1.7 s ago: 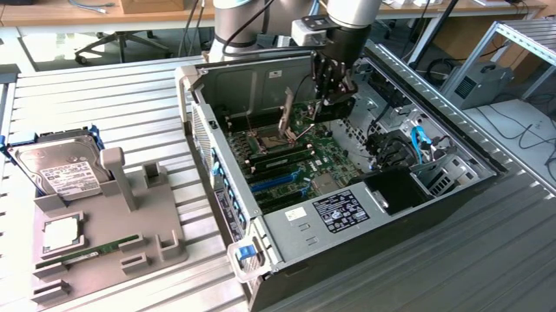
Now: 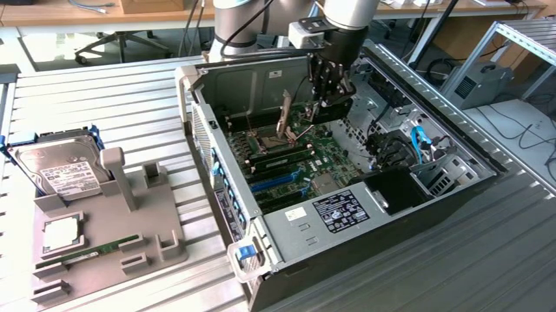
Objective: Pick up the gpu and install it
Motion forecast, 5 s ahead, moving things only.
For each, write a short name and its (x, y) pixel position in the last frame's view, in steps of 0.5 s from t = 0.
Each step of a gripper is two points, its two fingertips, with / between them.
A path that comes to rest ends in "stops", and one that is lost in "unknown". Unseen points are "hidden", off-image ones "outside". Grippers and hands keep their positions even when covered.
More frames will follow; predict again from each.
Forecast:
green graphics card with black fan: (314, 114) (311, 116) (307, 118) (304, 120) (300, 123) stops
gripper: (317, 105)/(322, 110) (309, 109)/(314, 114) (301, 115)/(305, 121) stops

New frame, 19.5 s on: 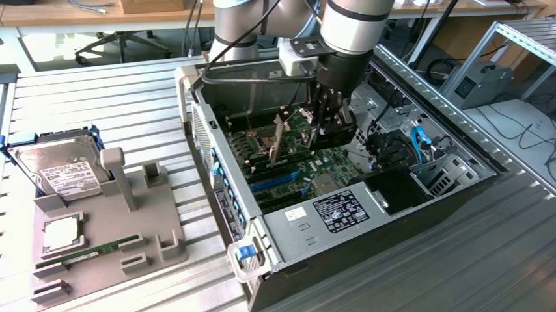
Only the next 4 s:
green graphics card with black fan: (314, 140) (313, 140) (311, 141) (308, 142) (307, 143) (304, 145) (303, 146) stops
gripper: (315, 131)/(319, 138) (315, 132)/(319, 139) (314, 133)/(318, 140) (310, 134)/(314, 141) (308, 135)/(311, 142) (306, 136)/(310, 143) (304, 137)/(308, 144) stops

